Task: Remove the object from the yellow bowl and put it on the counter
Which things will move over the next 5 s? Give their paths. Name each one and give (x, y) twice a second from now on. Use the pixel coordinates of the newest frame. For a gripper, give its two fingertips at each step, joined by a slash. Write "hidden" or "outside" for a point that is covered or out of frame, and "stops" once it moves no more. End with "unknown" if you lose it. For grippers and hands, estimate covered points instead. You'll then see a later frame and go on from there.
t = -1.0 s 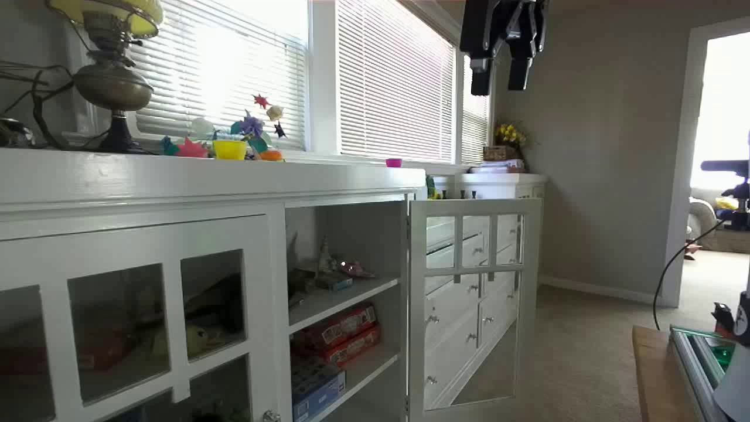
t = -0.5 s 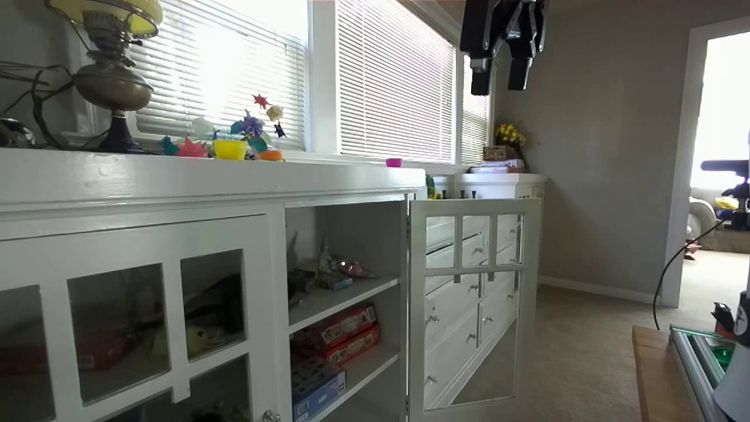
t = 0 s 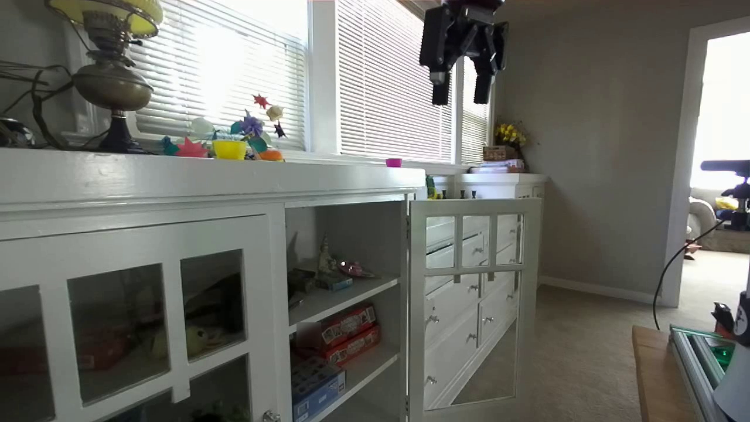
gripper: (478, 103)/(440, 105) (422, 102)/(376, 97) (401, 102)/(351, 98) (401, 118)/(351, 115) (372, 135)/(321, 130) (348, 135)/(300, 129) (310, 128)/(262, 118) (281, 131)/(233, 120) (275, 132)/(229, 123) (271, 139)/(228, 131) (255, 144)/(236, 141)

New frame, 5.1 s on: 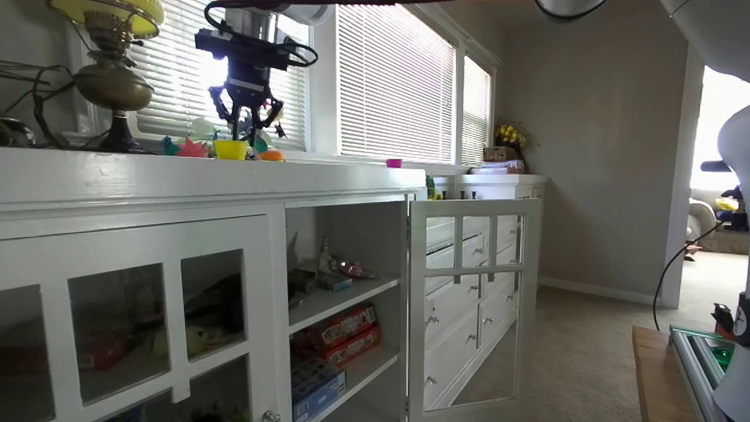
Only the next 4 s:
small pale green object: hidden (233, 137) (246, 133) (266, 127) (282, 144) (286, 156) stops
gripper: (253, 144)/(237, 141) (243, 138)/(237, 137) (242, 120)/(237, 119) (269, 116)/(265, 115) (290, 139)/(286, 138) (296, 153)/(285, 151) (306, 146)/(277, 142) (311, 86)/(269, 80) (332, 36)/(286, 24)

